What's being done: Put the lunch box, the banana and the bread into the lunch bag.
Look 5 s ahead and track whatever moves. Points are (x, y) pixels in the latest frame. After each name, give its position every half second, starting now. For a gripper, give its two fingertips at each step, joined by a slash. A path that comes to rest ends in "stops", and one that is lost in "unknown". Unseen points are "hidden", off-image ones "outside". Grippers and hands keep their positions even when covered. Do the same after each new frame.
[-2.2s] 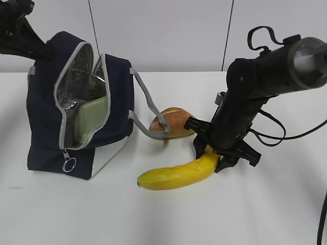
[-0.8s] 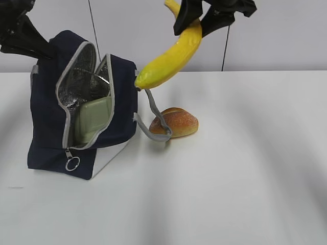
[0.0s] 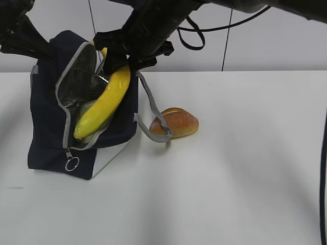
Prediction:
yellow banana: (104, 98) (89, 115) (85, 116) (80, 117) stops
brown bread roll: (174, 123) (174, 123) (174, 123) (174, 123) (174, 123) (174, 123) (174, 123) (174, 123) (174, 124) (175, 62) (138, 60)
navy lunch bag: (82, 106) (83, 106) (83, 106) (78, 107) stops
robot's left gripper: (57, 57)/(57, 57) (58, 56)/(58, 56) (58, 56)/(58, 56) (52, 63)/(52, 63) (48, 66)/(48, 66) (49, 66)/(49, 66) stops
robot's right gripper: (92, 78)/(110, 78) (78, 83)/(103, 82) (86, 63)/(114, 56) (124, 51)/(151, 46) (172, 102)/(199, 102) (162, 98)/(187, 110) (158, 107)/(181, 121) (157, 117)/(180, 130) (163, 123)/(173, 128) (168, 58)/(179, 60) (123, 11)/(136, 16)

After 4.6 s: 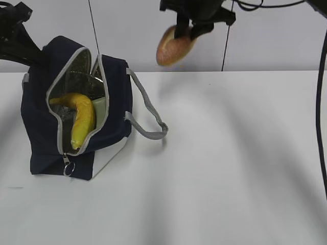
yellow banana: (79, 117) (79, 118) (80, 118) (76, 118) (76, 118) (76, 118) (77, 118) (79, 115) (82, 112) (100, 107) (126, 102)
brown bread roll: (175, 46) (129, 63) (83, 80) (100, 114) (101, 116) (101, 116) (100, 116) (95, 118) (90, 119) (106, 118) (133, 115)
navy lunch bag: (76, 108) (77, 108) (78, 108) (78, 108) (78, 108) (78, 108) (79, 108) (80, 107) (82, 106) (102, 101) (130, 95)
green lunch box: (89, 120) (90, 120) (91, 120) hidden hidden hidden hidden hidden (105, 115) (121, 111) (145, 105)
robot's left gripper: (49, 66)/(49, 66) (51, 64)/(51, 64) (51, 64)/(51, 64) (51, 64)/(51, 64) (51, 64)/(51, 64) (51, 64)/(51, 64) (51, 65)/(51, 65) (51, 65)/(51, 65) (53, 62)/(53, 62) (91, 50)/(91, 50) (118, 42)/(118, 42)
robot's right gripper: (163, 39)/(175, 41) (115, 12)/(128, 17) (68, 69)/(85, 69) (61, 84)/(95, 81) (98, 47)/(128, 48) (118, 86)/(143, 87) (108, 96)/(128, 99) (102, 110)/(106, 111) (105, 98)/(105, 98) (154, 63)/(154, 63) (172, 59)/(172, 59)

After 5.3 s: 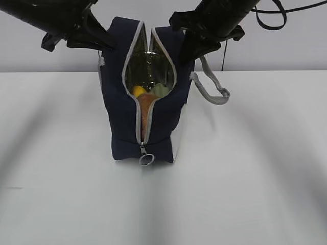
brown bread roll: (148, 113) (149, 115) (154, 117) stops
navy lunch bag: (146, 92) (149, 98) (153, 101) stops
robot's left gripper: (121, 48)/(121, 48) (127, 57)/(127, 56) (118, 66)/(131, 52) (90, 45)/(106, 29) (65, 30)/(82, 13) (39, 5)/outside (34, 10)/outside (39, 19)/(58, 8) (39, 26)/(58, 18) (53, 42)/(71, 35) (59, 46)/(76, 40)
robot's right gripper: (168, 66)/(168, 66) (165, 71)/(165, 71) (158, 64)/(175, 64) (169, 20)/(189, 21) (179, 43)/(202, 37) (199, 63)/(223, 54) (194, 82)/(216, 72) (198, 132)/(217, 120) (169, 174)/(185, 158) (148, 181)/(161, 165) (139, 180)/(150, 167)

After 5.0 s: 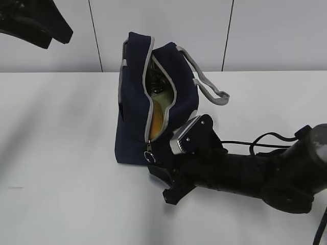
robot's left gripper: (59, 46)/(76, 40) (61, 50)/(79, 44) (61, 50)/(79, 44) (61, 50)/(79, 44) (61, 49)/(79, 43) (61, 49)/(79, 43) (61, 49)/(79, 43) (62, 49)/(79, 43) (62, 50)/(79, 44) (67, 48)/(84, 43) (73, 49)/(89, 44)
robot's right gripper: (139, 180)/(149, 167) (135, 180)/(143, 170) (141, 172)/(142, 172) (140, 173)/(140, 173) (144, 166)/(144, 165) (145, 160)/(145, 160) (143, 149)/(144, 149) (134, 128)/(134, 128) (121, 106)/(121, 106) (123, 109)/(123, 109) (130, 108)/(130, 108)

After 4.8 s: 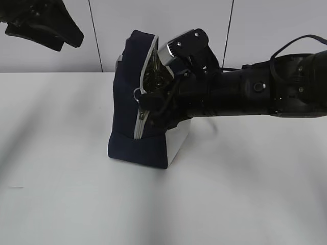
navy lunch bag: (150, 100) (151, 100) (153, 100) (152, 100) (152, 100) (152, 100) (152, 99) (150, 99) (148, 98) (144, 97) (141, 97)
robot's left gripper: (72, 49)/(88, 44) (76, 74)/(90, 70) (97, 100)/(108, 99) (111, 99)/(120, 101) (121, 97)/(130, 99) (131, 99)/(134, 99) (133, 100)/(133, 100) (132, 109)/(132, 109) (133, 114)/(133, 114) (125, 94)/(125, 94) (124, 97)/(125, 97)
robot's right gripper: (130, 109)/(130, 109) (138, 110)/(138, 109) (138, 102)/(139, 101) (136, 99)/(136, 99) (134, 99)/(135, 99) (133, 99)/(133, 99) (126, 94)/(126, 94) (121, 73)/(121, 73) (121, 66)/(121, 65) (117, 57)/(118, 56) (114, 48)/(114, 48)

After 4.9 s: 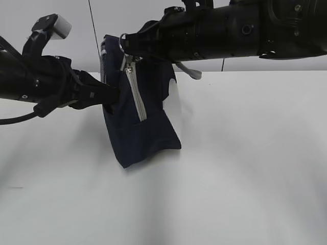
navy lunch bag: (142, 97) (136, 95) (133, 93) (130, 96) (129, 97) (127, 98) (124, 95) (123, 95) (122, 96) (123, 99) (124, 101)
robot's left gripper: (125, 96)/(125, 96) (111, 88)/(112, 88) (105, 79)/(106, 79) (105, 82)/(106, 82) (103, 84)/(107, 85) (96, 98)/(111, 101) (91, 95)/(104, 97) (101, 102)/(104, 102) (102, 107)/(104, 107) (98, 120)/(100, 120) (97, 126)/(100, 127)
robot's right gripper: (114, 47)/(114, 47) (110, 51)/(110, 51) (109, 49)/(110, 49) (105, 36)/(105, 36) (102, 38)/(103, 38) (99, 45)/(99, 45) (93, 34)/(93, 34) (93, 35)/(93, 35) (95, 19)/(96, 19) (93, 21)/(94, 21) (103, 11)/(103, 11)

